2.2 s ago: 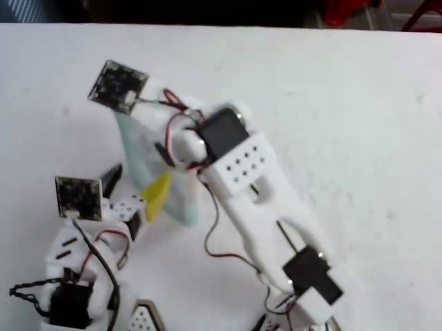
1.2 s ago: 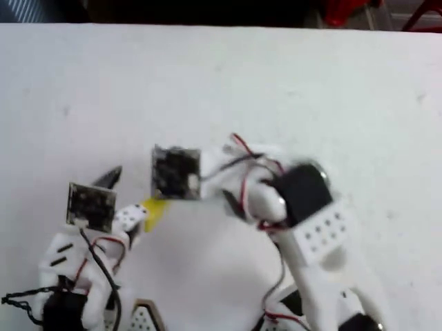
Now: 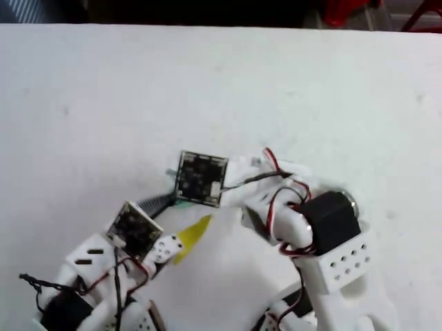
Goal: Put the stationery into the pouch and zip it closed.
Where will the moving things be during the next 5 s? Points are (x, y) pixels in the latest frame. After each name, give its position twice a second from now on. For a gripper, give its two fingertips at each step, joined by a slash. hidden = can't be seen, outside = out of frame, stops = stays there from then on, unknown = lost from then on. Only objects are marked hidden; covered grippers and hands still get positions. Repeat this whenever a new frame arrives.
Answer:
translucent teal zipper pouch: (238, 188) (240, 189) (245, 191) (257, 203) (260, 207) (256, 201) (250, 193) (244, 184) (241, 179) stops
left gripper: (182, 193)/(211, 214) (187, 198)/(216, 220) (196, 206)/(225, 231) (203, 217)/(227, 239) (203, 214)/(219, 229) (200, 203)/(209, 210) (197, 200)/(205, 207) (193, 197)/(202, 204) (192, 196)/(200, 202) (193, 195)/(201, 201) (187, 190)/(203, 200)
right gripper: (225, 186)/(227, 180) (227, 188)/(229, 182) (229, 191)/(243, 167) (223, 202)/(240, 169) (211, 203)/(226, 175) (200, 195)/(218, 172) (193, 186)/(207, 169) (186, 176)/(195, 166) (181, 164)/(188, 158) (181, 149)/(187, 143) (180, 134)/(186, 129)

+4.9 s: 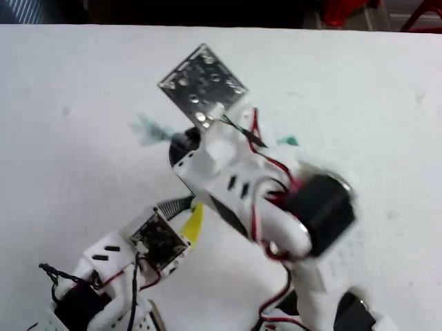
translucent teal zipper pouch: (242, 179) (239, 177) (243, 176) (229, 166) (206, 152) (203, 150) (201, 148) (201, 148) (201, 149) stops
left gripper: (195, 195)/(202, 200) (185, 183)/(216, 203) (204, 187)/(225, 202) (193, 180)/(206, 184) (173, 165)/(185, 166) (173, 165)/(185, 167) (171, 166)/(184, 167) (170, 167)/(183, 168) (169, 165)/(185, 169) (169, 163)/(191, 170) (168, 160)/(197, 171)
right gripper: (181, 137)/(187, 132) (183, 126)/(189, 121) (187, 122)/(193, 117) (186, 118)/(192, 114) (201, 111)/(207, 107) (207, 76)/(213, 73) (225, 71)/(241, 65) (195, 94)/(222, 85) (185, 98)/(210, 91) (186, 93)/(203, 88) (188, 88)/(196, 85)

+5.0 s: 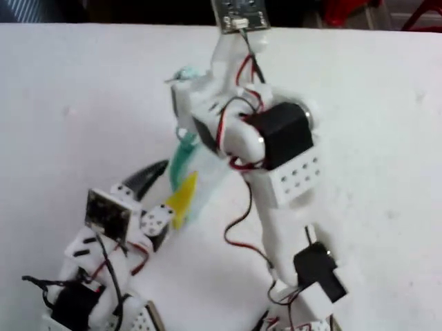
translucent teal zipper pouch: (204, 150) (213, 150) (209, 150) (209, 152) (208, 153) (209, 158) (210, 164) (206, 168) (200, 166) (201, 161) (201, 158)
left gripper: (168, 160)/(197, 171) (191, 171)/(206, 174) (180, 167)/(195, 170) (178, 171)/(192, 174) (176, 175)/(189, 179) (178, 181)/(191, 184) (180, 186)/(192, 190) (172, 185)/(197, 193) (163, 178)/(196, 188) (170, 175)/(185, 179) (172, 172)/(187, 174)
right gripper: (188, 88)/(196, 85) (186, 94)/(194, 90) (229, 74)/(236, 71) (241, 69)/(249, 66) (254, 63)/(262, 61) (249, 92)/(255, 87) (244, 120)/(249, 114) (234, 137)/(240, 128) (211, 144)/(225, 128) (201, 143)/(220, 126) (217, 119)/(236, 106)

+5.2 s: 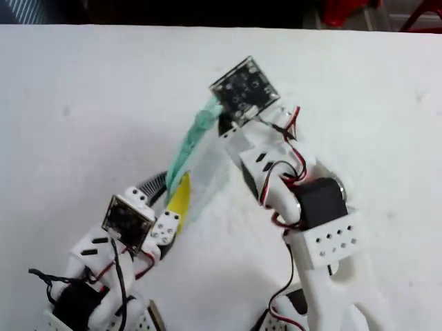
translucent teal zipper pouch: (201, 157) (202, 156) (205, 157) (205, 156) (204, 157) (203, 159) (203, 160) (202, 160) (210, 158) (230, 152) (191, 142)
left gripper: (173, 170)/(189, 172) (175, 171)/(191, 172) (175, 174)/(190, 177) (175, 176)/(189, 179) (175, 177)/(188, 180) (174, 179)/(187, 182) (173, 180)/(186, 183) (174, 179)/(186, 183) (158, 175)/(176, 179) (119, 166)/(151, 167) (71, 159)/(106, 147)
right gripper: (224, 109)/(242, 99) (241, 97)/(249, 93) (251, 87)/(259, 83) (256, 79)/(264, 75) (263, 77)/(278, 75) (264, 84)/(300, 83) (223, 107)/(270, 100) (195, 130)/(227, 119) (204, 129)/(222, 122) (224, 119)/(235, 115) (178, 110)/(185, 106)

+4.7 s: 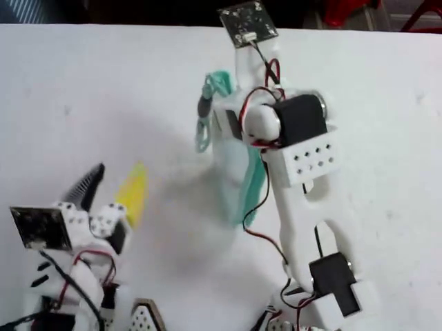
translucent teal zipper pouch: (238, 150) (160, 137) (222, 131) (221, 165) (236, 170) (233, 174) (229, 177) stops
left gripper: (103, 163)/(141, 162) (50, 157)/(82, 137) (60, 157)/(93, 137) (68, 155)/(100, 137) (98, 152)/(134, 144) (102, 153)/(138, 145) (105, 153)/(142, 146) (103, 148)/(116, 147) (80, 158)/(83, 159) (75, 164)/(78, 166) (91, 162)/(95, 164)
right gripper: (233, 115)/(240, 112) (141, 106)/(148, 102) (240, 89)/(247, 86) (278, 149)/(285, 148) (295, 153)/(301, 152) (289, 156)/(302, 154) (283, 159)/(303, 156) (290, 156)/(314, 153) (307, 161)/(321, 160) (308, 165)/(314, 164) (294, 165)/(300, 164)

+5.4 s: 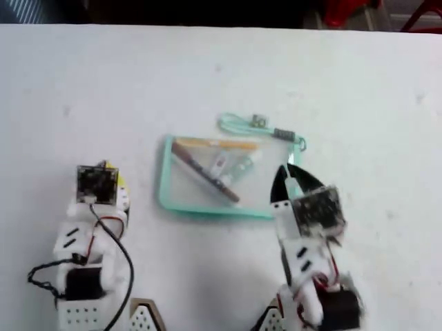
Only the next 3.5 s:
left gripper: (104, 161)/(108, 162) (106, 171)/(110, 172) (108, 181)/(112, 182) (109, 187)/(113, 188) (110, 192)/(114, 193) stops
right gripper: (282, 164)/(288, 163) (283, 182)/(289, 181) (284, 199)/(290, 198) (284, 212)/(290, 211) (284, 221)/(290, 220) (284, 227)/(290, 226) stops

